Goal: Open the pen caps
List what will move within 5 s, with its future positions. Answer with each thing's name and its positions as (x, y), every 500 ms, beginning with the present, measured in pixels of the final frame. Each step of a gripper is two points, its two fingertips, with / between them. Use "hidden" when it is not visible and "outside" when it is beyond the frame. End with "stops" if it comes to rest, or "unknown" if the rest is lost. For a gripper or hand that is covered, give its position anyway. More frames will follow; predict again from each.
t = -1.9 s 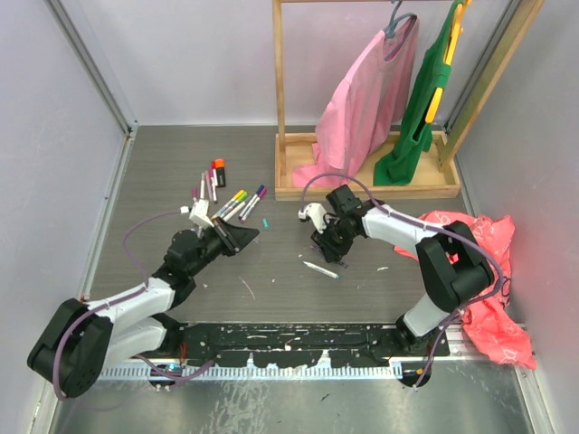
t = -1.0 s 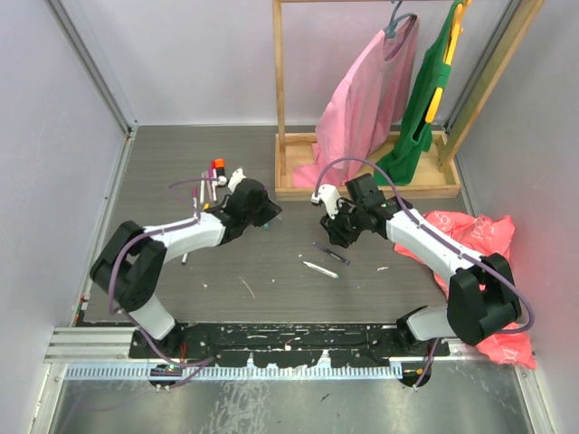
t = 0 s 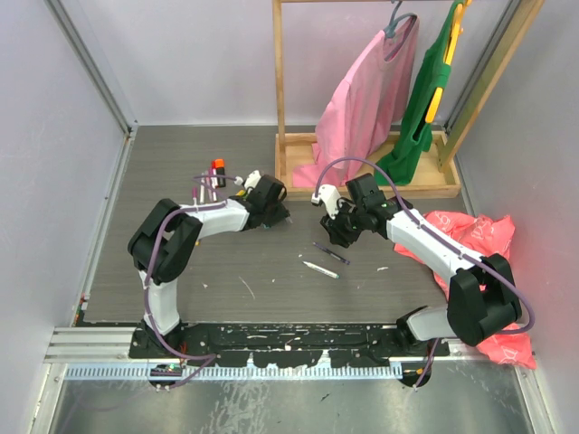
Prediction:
white marker with magenta tip: hidden hidden hidden (254, 204) (254, 204) (254, 204) (255, 205) (256, 206) (256, 205) (265, 214) (282, 223)
magenta pen cap: hidden hidden hidden (262, 193) (262, 193) hidden hidden (262, 193) (262, 190) (268, 194) (281, 202)
robot's left gripper: (283, 218)/(288, 214) (281, 217)/(289, 212) (268, 214)/(281, 209) (234, 212)/(260, 214) (240, 208)/(256, 213) (248, 210)/(257, 213) (248, 212)/(256, 215) (250, 214)/(252, 215) (250, 214)/(252, 214) (256, 223)/(257, 224) (285, 239)/(286, 240)
robot's right gripper: (332, 242)/(337, 233) (331, 242)/(336, 233) (330, 245)/(335, 236) (331, 249)/(335, 240) (331, 249)/(335, 240) (331, 249)/(335, 241) (331, 249)/(335, 241) (331, 250)/(335, 241) (325, 252)/(328, 243) (311, 245)/(313, 236) (315, 224)/(316, 209)

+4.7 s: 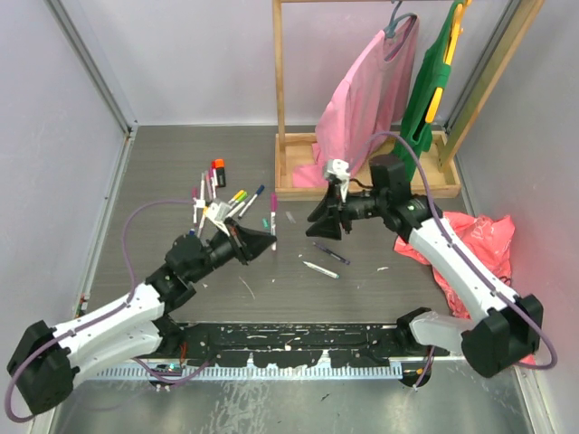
white marker with magenta tip: (273, 223) (290, 223) (306, 223) (310, 224) (313, 226) (316, 230) (317, 234) (317, 236) (316, 236) (315, 235) (328, 236)
magenta pen cap: (273, 202) (288, 203) (302, 203) (305, 204) (307, 206) (306, 212) (305, 217) (305, 217) (296, 200) (268, 166) hidden
robot's left gripper: (272, 234)/(273, 235) (295, 238)/(296, 239) (311, 235)/(312, 235) (317, 234)/(318, 235) (313, 235)/(322, 239) (283, 221)/(300, 240) (296, 213)/(306, 222) (309, 215)/(313, 218) (314, 218)/(314, 218) (257, 143)/(258, 143) (254, 192)/(255, 192)
robot's right gripper: (307, 231)/(308, 219) (314, 229)/(315, 213) (312, 224)/(313, 211) (306, 228)/(307, 222) (306, 229)/(306, 227) (310, 235)/(310, 232) (311, 242)/(311, 239) (311, 243)/(311, 240) (311, 243)/(311, 241) (308, 245)/(308, 243) (329, 235)/(331, 232)

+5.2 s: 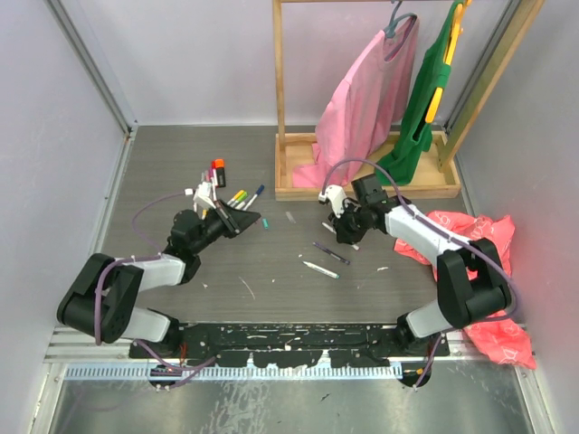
white marker with magenta tip: (340, 236) (341, 240) (342, 244) (343, 247) stops
robot's left gripper: (257, 215)/(258, 214) (264, 225)/(266, 225) (256, 228)/(259, 228) (256, 227)/(258, 228) (255, 228)/(258, 228) (256, 228)/(259, 229) (271, 227)/(273, 227) (289, 225)/(291, 225) (299, 216)/(301, 215) (302, 211)/(305, 210) (296, 218)/(300, 216)
robot's right gripper: (339, 240)/(340, 238) (342, 248)/(343, 246) (342, 251)/(343, 249) (342, 252)/(343, 250) (341, 253)/(345, 249) (340, 251)/(344, 246) (340, 246)/(345, 241) (340, 243)/(345, 238) (342, 242)/(346, 236) stops

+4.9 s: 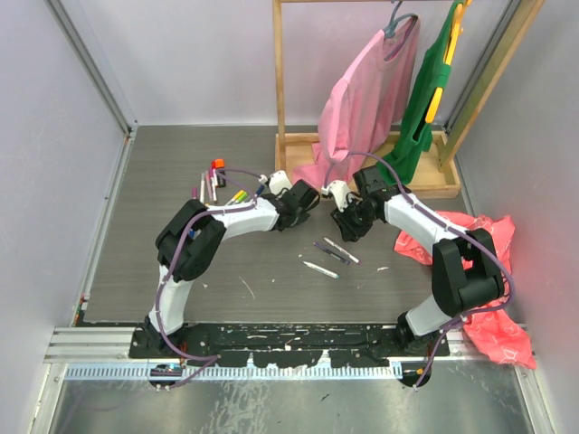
white marker with blue tip: (252, 202) (252, 202) hidden (252, 202) (252, 202) (252, 202) (252, 202) (253, 203) (255, 205) (269, 210) (288, 216)
blue pen cap: (260, 190) (260, 190) hidden hidden hidden hidden hidden (261, 190) (262, 191) (274, 194) (289, 198)
robot's left gripper: (297, 218)/(300, 216) (295, 218)/(301, 215) (294, 215)/(303, 211) (266, 202)/(286, 204) (245, 204)/(260, 210) (244, 209)/(255, 214) (242, 210)/(251, 214) (244, 214)/(248, 215) (247, 216)/(249, 217) (256, 212)/(258, 212) (287, 232)/(289, 233)
robot's right gripper: (344, 239)/(349, 234) (344, 239)/(349, 234) (344, 239)/(349, 234) (344, 239)/(349, 234) (344, 239)/(348, 234) (344, 239)/(348, 234) (344, 240)/(348, 234) (343, 240)/(348, 234) (342, 241)/(347, 235) (330, 236)/(333, 230) (325, 228)/(327, 220)

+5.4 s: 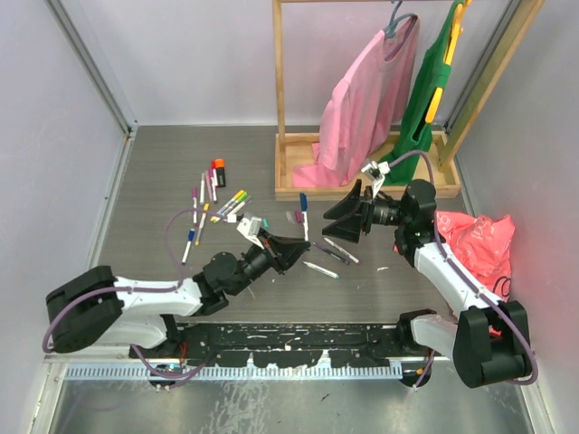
white marker with blue tip: (305, 222) (311, 224) (317, 226) (317, 223) (316, 221) (317, 228) (318, 230) (318, 231) (315, 231) (331, 226) (349, 230)
blue pen cap: (303, 202) (306, 204) (308, 205) (308, 203) (306, 204) (305, 211) (306, 214) (307, 215) (278, 177) hidden hidden
robot's left gripper: (307, 240)/(309, 241) (320, 237)/(322, 238) (324, 238)/(326, 238) (321, 236)/(327, 239) (295, 220)/(310, 237) (301, 207)/(309, 216) (308, 208)/(312, 212) (313, 209)/(314, 211) (300, 193)/(301, 194) (243, 152)/(244, 152) (256, 206)/(257, 206)
robot's right gripper: (322, 230)/(323, 215) (317, 232)/(318, 220) (314, 231)/(315, 227) (314, 230)/(314, 229) (315, 231)/(315, 229) (316, 240)/(316, 238) (316, 241)/(316, 239) (316, 241)/(316, 239) (314, 235)/(314, 233) (318, 234)/(319, 232) (355, 234)/(356, 232)

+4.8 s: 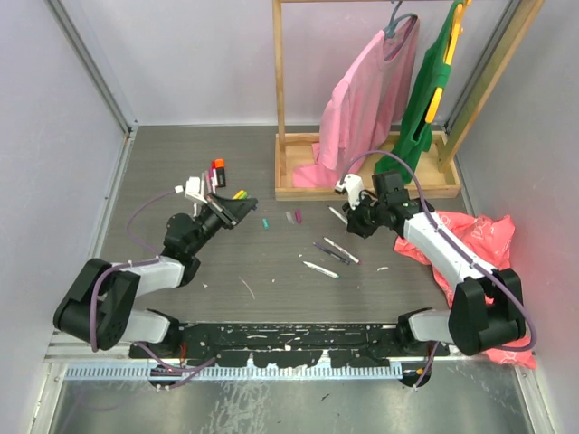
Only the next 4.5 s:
white marker with blue tip: (346, 222) (355, 245) (354, 246) stops
robot's left gripper: (254, 199)/(254, 199) (255, 219)/(257, 219) (253, 228)/(255, 229) (258, 233)/(260, 233) (267, 241)/(269, 241) (281, 243)/(283, 244) (300, 242)/(302, 242) (320, 224)/(323, 224) (316, 213)/(318, 213) (303, 211)/(306, 211)
robot's right gripper: (349, 229)/(351, 227) (358, 251)/(360, 250) (356, 252)/(358, 250) (355, 253)/(359, 249) (355, 251)/(359, 247) (354, 248)/(359, 244) (354, 244)/(358, 240) (355, 242)/(360, 237) stops

